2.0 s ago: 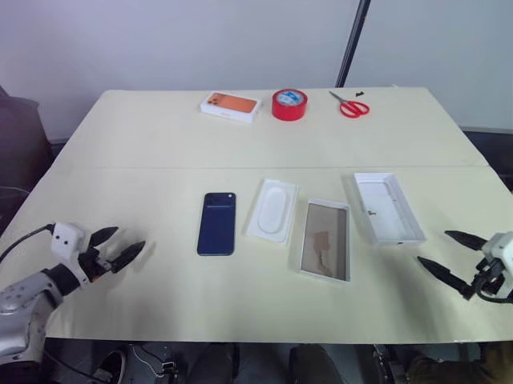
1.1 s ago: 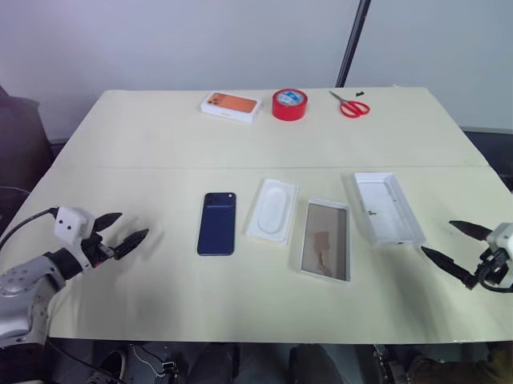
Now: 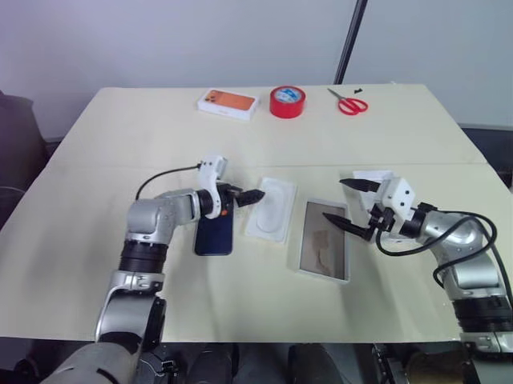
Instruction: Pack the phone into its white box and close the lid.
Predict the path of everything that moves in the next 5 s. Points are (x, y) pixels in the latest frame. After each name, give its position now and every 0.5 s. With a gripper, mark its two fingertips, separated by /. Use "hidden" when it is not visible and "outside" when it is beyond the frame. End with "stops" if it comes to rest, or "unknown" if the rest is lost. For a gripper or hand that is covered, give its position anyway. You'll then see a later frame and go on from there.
white insert tray: (271, 210) (271, 208) (272, 198) (266, 172) (271, 167) (281, 178) (286, 194) (286, 194) (283, 205) (281, 207) (279, 207)
white box base with brown interior: (325, 241) (324, 240) (326, 241) (321, 232) (298, 198) (289, 202) (287, 201) (287, 201) (284, 208) (281, 210) (279, 210)
white box lid with blue phone picture: (386, 207) (386, 207) (389, 208) (390, 208) (390, 208) (392, 209) (387, 207) (387, 207) (383, 206) (379, 205) (376, 203)
left gripper: (258, 193)/(265, 194) (266, 209)/(270, 207) (259, 202)/(261, 201) (252, 179)/(254, 178) (257, 176)/(259, 174) (266, 186)/(268, 184) (269, 185)/(278, 180) (219, 162)/(240, 172) (215, 181)/(232, 201) (203, 192)/(219, 212) (182, 204)/(199, 220)
right gripper: (322, 213)/(339, 181) (324, 222)/(341, 189) (321, 243)/(335, 209) (306, 278)/(308, 251) (294, 230)/(296, 222) (327, 216)/(336, 190) (325, 201)/(338, 177) (279, 202)/(281, 200) (274, 223)/(275, 221) (272, 217)/(272, 215) (270, 201)/(271, 198)

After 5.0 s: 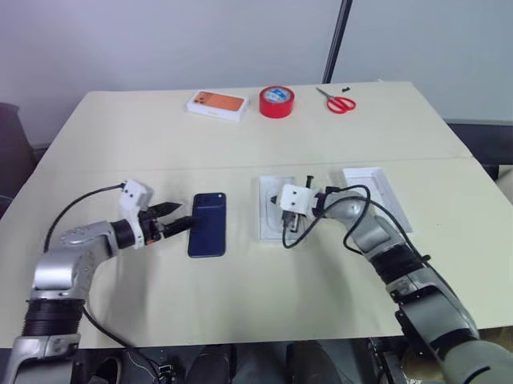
dark blue phone: (208, 225) (208, 225) (215, 225) (219, 222) (218, 222) (217, 219) (219, 213) (222, 204) (225, 198) (233, 200) (243, 201)
white insert tray: (279, 207) (279, 207) (285, 210) (289, 211) (288, 211) (286, 210) (285, 210) (285, 208) (285, 207) (280, 209) (270, 212)
white box base with brown interior: (279, 210) (279, 210) (285, 212) (289, 213) (288, 213) (286, 213) (285, 212) (285, 210) (285, 210) (280, 212) (270, 215)
white box lid with blue phone picture: (376, 203) (377, 203) (382, 207) (386, 210) (385, 210) (382, 208) (381, 207) (381, 206) (382, 206) (383, 206) (387, 208)
left gripper: (182, 204)/(199, 220) (189, 229)/(203, 233) (202, 233)/(218, 229) (212, 232)/(228, 226) (215, 234)/(224, 231) (215, 235)/(220, 233) (222, 230)/(226, 228) (226, 222)/(230, 219) (231, 216)/(235, 213) (239, 217)/(243, 214) (249, 217)/(253, 214)
right gripper: (270, 201)/(271, 198) (233, 221)/(234, 218) (233, 226)/(233, 224) (236, 226)/(236, 224) (236, 226)/(236, 224) (234, 226)/(234, 224) (247, 233)/(246, 228) (266, 241)/(266, 232) (280, 248)/(280, 234) (278, 245)/(278, 240) (269, 247)/(272, 233)

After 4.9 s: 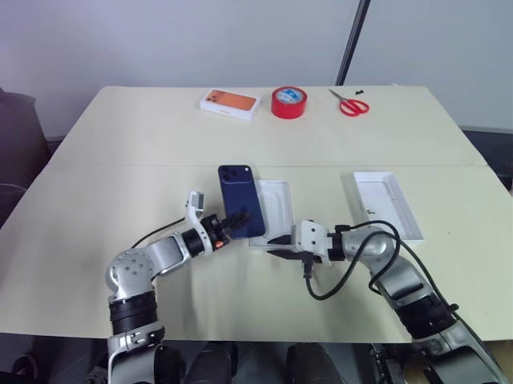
dark blue phone: (241, 202) (250, 198) (266, 213) (273, 219) (274, 219) (275, 219) (274, 217) (272, 215) (270, 213) (274, 213) (312, 217)
white insert tray: (270, 212) (271, 213) (272, 212) (272, 212) (272, 212) (272, 211) (272, 211) (271, 211) (270, 211) (274, 211) (313, 216)
white box base with brown interior: (270, 214) (271, 215) (272, 215) (272, 214) (272, 214) (272, 214) (272, 214) (271, 214) (270, 214) (274, 214) (313, 218)
white box lid with blue phone picture: (387, 208) (387, 208) (388, 208) (388, 208) (388, 208) (388, 208) (388, 208) (387, 207) (386, 206) (393, 209) (398, 211)
left gripper: (247, 218)/(251, 214) (256, 215)/(261, 212) (260, 218)/(265, 214) (263, 214)/(273, 208) (249, 207)/(264, 204) (222, 200)/(239, 209) (216, 199)/(231, 210) (219, 204)/(226, 210) (224, 210)/(225, 211) (252, 216)/(252, 218) (289, 219)/(289, 221)
right gripper: (266, 251)/(267, 242) (282, 231)/(292, 195) (281, 227)/(292, 191) (279, 224)/(290, 188) (277, 233)/(286, 205) (272, 260)/(274, 250) (275, 258)/(275, 256) (289, 237)/(289, 235) (305, 218)/(305, 216) (295, 214)/(296, 211) (333, 221)/(334, 218)

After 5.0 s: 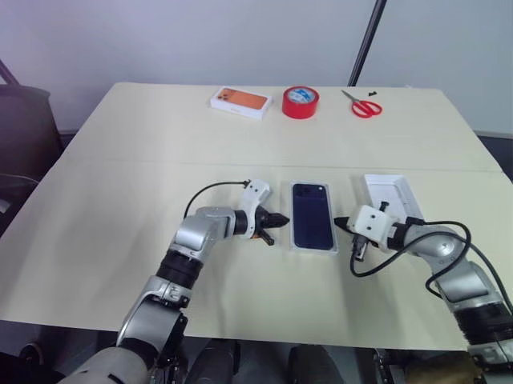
white insert tray: (313, 216) (314, 216) (315, 217) (313, 216) (314, 216) (312, 216) (309, 215) (307, 214) stops
white box base with brown interior: (313, 218) (314, 218) (315, 218) (313, 218) (314, 218) (312, 217) (309, 216) (307, 216) stops
white box lid with blue phone picture: (398, 211) (394, 210) (391, 209) (389, 208) (389, 207) (381, 198) (360, 176) (299, 173) (261, 195) (271, 209) (292, 211)
left gripper: (289, 219)/(289, 221) (269, 205)/(277, 216) (250, 191)/(265, 212) (242, 203)/(253, 232) (246, 209)/(255, 241) (249, 205)/(260, 237) (247, 200)/(258, 231) (239, 189)/(251, 218) (232, 177)/(247, 205) (253, 199)/(257, 206) (284, 200)/(285, 202)
right gripper: (333, 221)/(334, 218) (342, 214)/(343, 212) (350, 207)/(352, 206) (354, 224)/(358, 228) (356, 226)/(359, 229) (352, 213)/(354, 216) (343, 189)/(344, 191) (289, 187)/(292, 189) (258, 210)/(261, 212) (269, 210)/(273, 214) (301, 196)/(305, 201)

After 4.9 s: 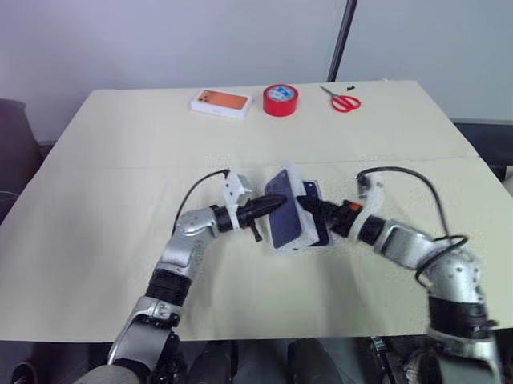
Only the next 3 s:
white box lid with blue phone picture: (291, 210) (294, 214) (297, 214) (307, 210) stops
left gripper: (285, 197)/(287, 199) (278, 212)/(279, 214) (269, 230)/(269, 233) (280, 215)/(281, 217) (282, 211)/(283, 213) (274, 205)/(275, 207) (276, 194)/(277, 196)
right gripper: (296, 197)/(300, 202) (321, 193)/(325, 199) (325, 197)/(327, 199) (330, 201)/(332, 204) (330, 204)/(332, 207) (330, 202)/(331, 204) (334, 190)/(335, 192)

